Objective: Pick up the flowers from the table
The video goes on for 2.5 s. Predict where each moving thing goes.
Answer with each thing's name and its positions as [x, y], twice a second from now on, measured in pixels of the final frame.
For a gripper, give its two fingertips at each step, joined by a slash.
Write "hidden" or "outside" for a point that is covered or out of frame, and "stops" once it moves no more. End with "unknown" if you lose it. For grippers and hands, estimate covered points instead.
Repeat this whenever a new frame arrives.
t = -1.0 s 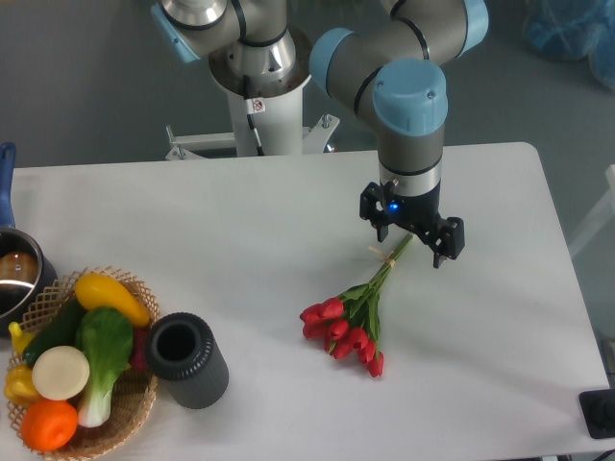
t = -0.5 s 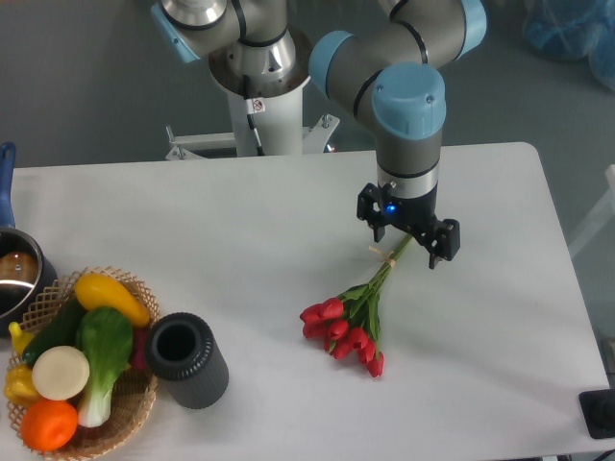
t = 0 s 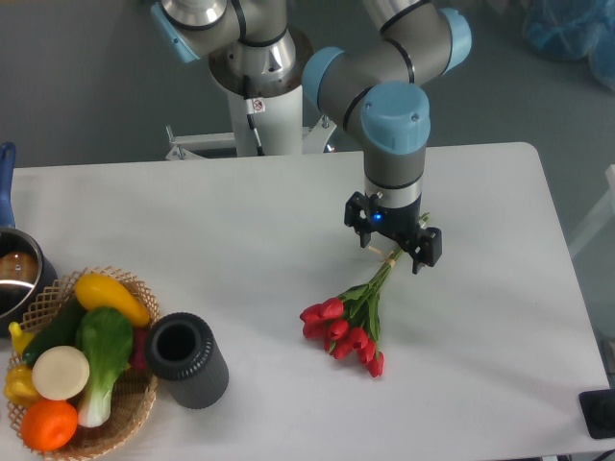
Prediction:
bunch of red tulips: [360, 306] [360, 306] [360, 306] [364, 307] [372, 309] [381, 310]
gripper: [415, 267]/[367, 243] [392, 287]/[349, 261] [383, 299]/[343, 271] [377, 307]/[344, 283] [362, 302]/[362, 302] [388, 301]/[388, 301]

